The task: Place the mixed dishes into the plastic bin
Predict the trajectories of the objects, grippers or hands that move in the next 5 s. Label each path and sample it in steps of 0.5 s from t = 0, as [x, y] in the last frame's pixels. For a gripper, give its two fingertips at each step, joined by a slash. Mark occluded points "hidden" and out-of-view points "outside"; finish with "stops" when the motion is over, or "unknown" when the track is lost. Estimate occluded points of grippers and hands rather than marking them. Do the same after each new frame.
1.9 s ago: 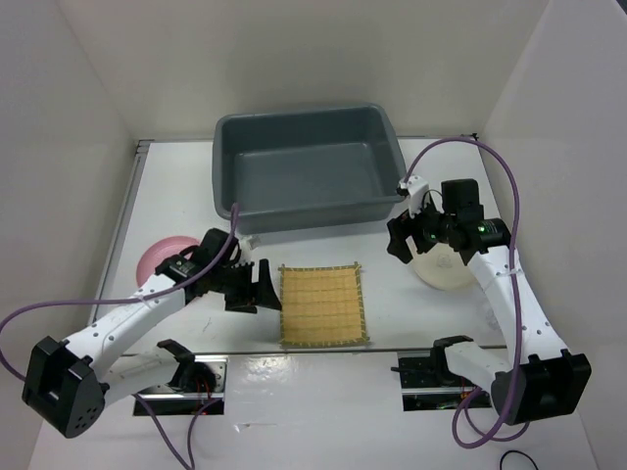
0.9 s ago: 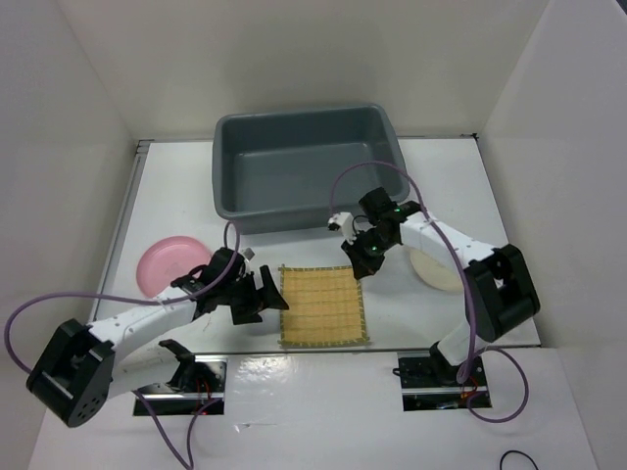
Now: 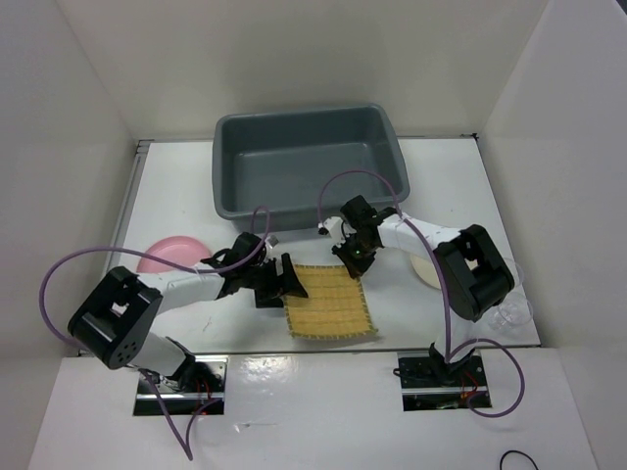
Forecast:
yellow woven bamboo mat: [328, 302] [336, 298] [322, 285] [327, 148] [328, 149] [333, 172] [334, 179] stops
pink plate: [174, 269] [174, 269] [174, 269] [174, 269] [174, 269] [174, 269] [174, 269] [174, 269] [174, 269] [174, 269] [174, 255]
robot's left gripper: [285, 305]/[306, 295] [307, 291]/[307, 290] [297, 272]/[298, 272] [299, 125]/[300, 124] [304, 148]/[304, 148] [309, 170]/[310, 169] [302, 184]/[317, 169] [208, 117]/[240, 99] [119, 252]/[139, 221] [141, 299]/[150, 266] [158, 294]/[160, 288]
robot's right gripper: [351, 277]/[351, 277] [357, 273]/[357, 273] [413, 225]/[413, 225] [456, 237]/[460, 236] [458, 240]/[463, 239] [456, 241]/[461, 240] [454, 242]/[459, 241] stops

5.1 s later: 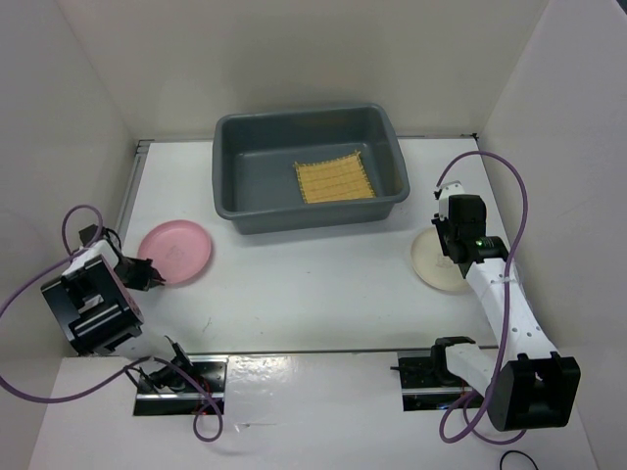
pink plate: [174, 252] [138, 169] [250, 127] [326, 148] [330, 178] stops
cream plate: [446, 258] [446, 258] [446, 258] [446, 258] [446, 258] [446, 258] [446, 258] [446, 258] [446, 258] [447, 260] [440, 276]
robot's left gripper: [162, 284]/[162, 284] [137, 223]/[137, 223] [220, 135]/[220, 135] [302, 158]/[302, 158] [301, 192]/[301, 192] [293, 173]/[318, 162] [393, 207]/[426, 213] [378, 266]/[410, 269] [394, 270]/[425, 268] [403, 273]/[415, 272] [404, 274]/[404, 274]
robot's right gripper: [450, 242]/[457, 241] [450, 242]/[457, 240] [451, 242]/[457, 241] [451, 243]/[458, 242] [451, 244]/[457, 242] [450, 244]/[457, 242] [452, 244]/[458, 242] [467, 242]/[474, 241] [480, 240]/[486, 240] stops

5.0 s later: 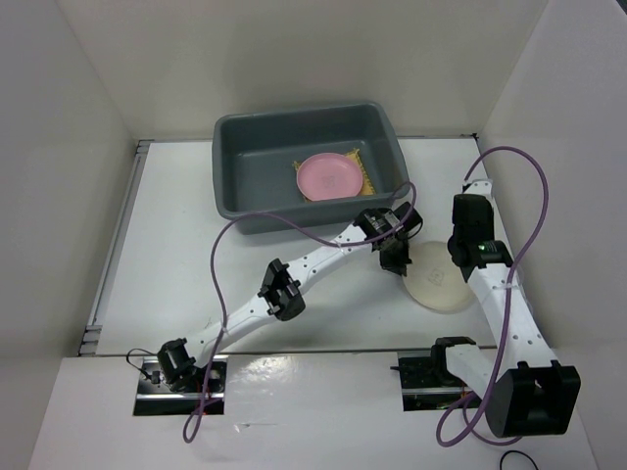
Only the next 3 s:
cream plate: [440, 276] [423, 217] [343, 156] [321, 161] [324, 174] [329, 175] [329, 175]
robot's left gripper: [402, 274]/[402, 274] [384, 217]/[384, 217] [294, 145]/[294, 145] [293, 179]/[293, 179] [289, 183]/[299, 177] [265, 149]/[293, 137] [249, 166]/[283, 164]
robot's right gripper: [483, 238]/[489, 239] [485, 238]/[490, 239] [484, 238]/[490, 238] [482, 238]/[487, 238] [481, 238]/[486, 238] [476, 238]/[489, 239] [482, 269]/[513, 267]

